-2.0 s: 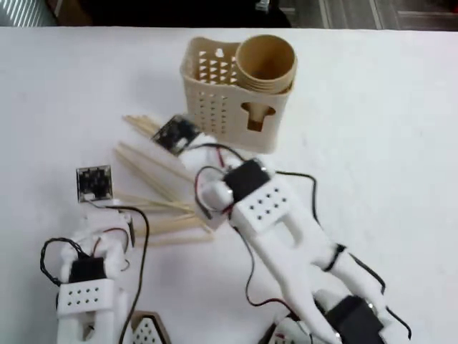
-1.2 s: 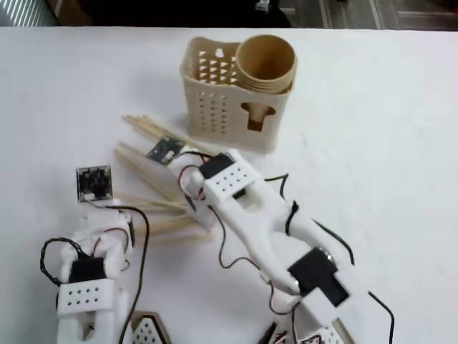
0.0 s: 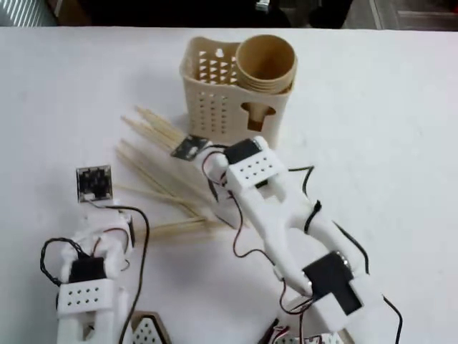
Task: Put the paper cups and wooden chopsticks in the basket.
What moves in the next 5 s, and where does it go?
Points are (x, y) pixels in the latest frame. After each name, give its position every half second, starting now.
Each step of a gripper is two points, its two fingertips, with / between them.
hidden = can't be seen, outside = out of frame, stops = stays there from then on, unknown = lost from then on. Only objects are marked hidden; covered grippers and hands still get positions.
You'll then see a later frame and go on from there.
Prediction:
wooden chopstick: (180, 155) (180, 155) (180, 155) (180, 155) (180, 155) (180, 148) (180, 137) (179, 126) (185, 111) (194, 92) (203, 73)
wooden chopstick: (165, 230) (169, 230) (174, 230) (184, 230) (196, 229) (200, 229) stops
left gripper: (102, 228)/(112, 228) (110, 228)/(120, 228) (99, 226)/(109, 226) (93, 227)/(103, 226) (89, 229)/(99, 227) stops
right gripper: (220, 211)/(236, 199) (238, 219)/(252, 209) (235, 212)/(250, 201) (215, 198)/(230, 187) (192, 185)/(207, 173) (181, 168)/(194, 158) (177, 149)/(187, 141) (173, 131)/(181, 125) (179, 99)/(190, 98) (192, 58)/(210, 63) (204, 17)/(230, 29)

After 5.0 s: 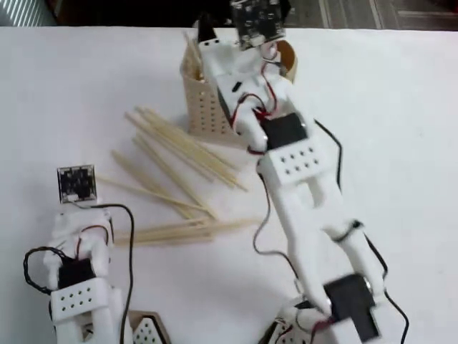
wooden chopstick: (175, 177) (175, 177) (175, 177) (175, 177) (175, 177) (175, 177) (175, 177) (173, 168) (160, 120) (147, 73) (158, 51)
right gripper: (204, 17)/(230, 29) (188, 129)/(209, 116) (166, 163)/(186, 148) (162, 166)/(179, 153) (158, 163)/(173, 151) (154, 157)/(169, 145) (159, 168)/(170, 158) (163, 158)/(168, 153) (160, 123)/(166, 118) (157, 88)/(163, 84) (167, 61)/(173, 57)

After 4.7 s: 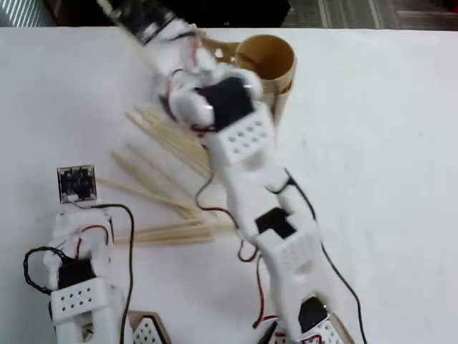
wooden chopstick: (142, 54) (169, 48) (195, 42) (204, 50) (201, 67) stops
wooden chopstick: (146, 230) (146, 230) (146, 230) (146, 230) (146, 230) (146, 230) (146, 230) (146, 230) (157, 221) (172, 210) (186, 199)
wooden chopstick: (200, 229) (200, 229) (200, 229) (200, 229) (200, 229) (200, 229) (200, 229) (200, 229) (191, 227) (178, 224) (166, 222)
wooden chopstick: (151, 194) (151, 194) (151, 194) (151, 194) (151, 194) (151, 194) (151, 194) (151, 194) (147, 194) (141, 193) (135, 192)
left gripper: (87, 229)/(97, 228) (87, 229)/(97, 228) (87, 229)/(97, 228) (86, 226)/(96, 225) (85, 220)/(95, 220) (74, 210)/(85, 213) (106, 195)/(118, 212) (136, 200)/(151, 233) (147, 205)/(160, 235) (153, 209)/(162, 231) (159, 214)/(165, 228)
right gripper: (156, 75)/(162, 70) (174, 52)/(181, 48) (192, 29)/(200, 27) (208, 26)/(225, 23) (223, 37)/(253, 31) (234, 71)/(265, 59) (271, 110)/(293, 105) (323, 134)/(338, 134) (334, 138)/(348, 139) stops

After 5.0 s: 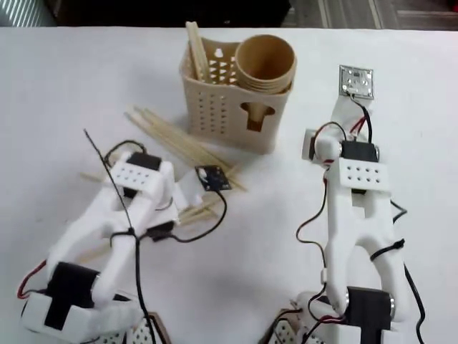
wooden chopstick: (149, 235) (148, 238) (147, 242) (148, 245) (150, 250) (150, 250) (150, 250) (150, 250) (150, 250) (150, 250) (152, 244)
wooden chopstick: (166, 222) (159, 215) (152, 208) (154, 222) (185, 230) (221, 249) (228, 251) stops
left gripper: (159, 214)/(165, 228) (148, 217)/(153, 229) (138, 221)/(142, 229) (145, 229)/(148, 236) (144, 223)/(156, 251) (153, 221)/(165, 253) (160, 222)/(169, 251) (160, 220)/(172, 250) (158, 219)/(174, 256) (156, 219)/(172, 254) (165, 221)/(176, 245)

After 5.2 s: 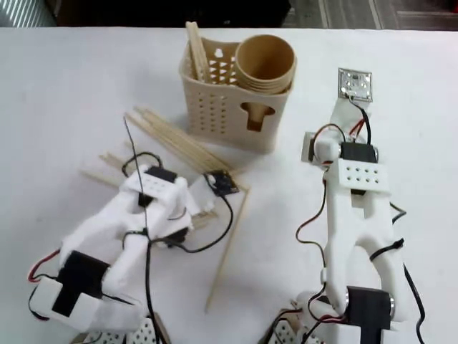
wooden chopstick: (153, 240) (156, 243) (157, 244) (157, 244) (157, 236) (165, 225) (168, 172) (182, 64) (200, 44) (218, 42) (228, 64)
left gripper: (172, 224)/(179, 239) (164, 223)/(170, 235) (156, 211)/(169, 235) (160, 206)/(179, 238) (176, 214)/(187, 234) (183, 215)/(188, 223) (170, 168)/(175, 174) (173, 70)/(179, 75) (193, 38)/(199, 41) (203, 13)/(220, 16) (181, 23)/(214, 30)

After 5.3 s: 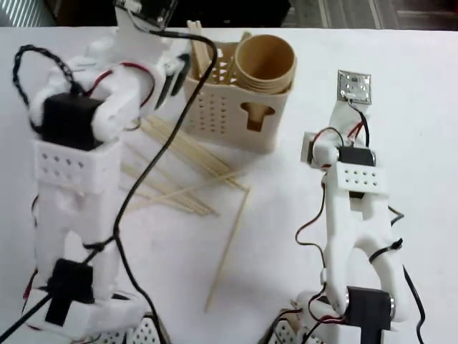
wooden chopstick: (185, 191) (185, 191) (185, 191) (185, 191) (184, 190) (181, 188) (179, 152) (181, 83) (184, 41) (204, 35) (223, 67)
wooden chopstick: (135, 192) (135, 192) (135, 192) (135, 192) (136, 195) (136, 201) (134, 210) (133, 218) stops
left gripper: (152, 49)/(186, 59) (145, 127)/(166, 160) (149, 158)/(165, 196) (158, 169)/(171, 206) (165, 182)/(173, 208) (166, 190)/(169, 200) (156, 165)/(159, 171) (154, 98)/(159, 102) (175, 23)/(183, 24) (191, 24)/(209, 26) (178, 35)/(211, 40)

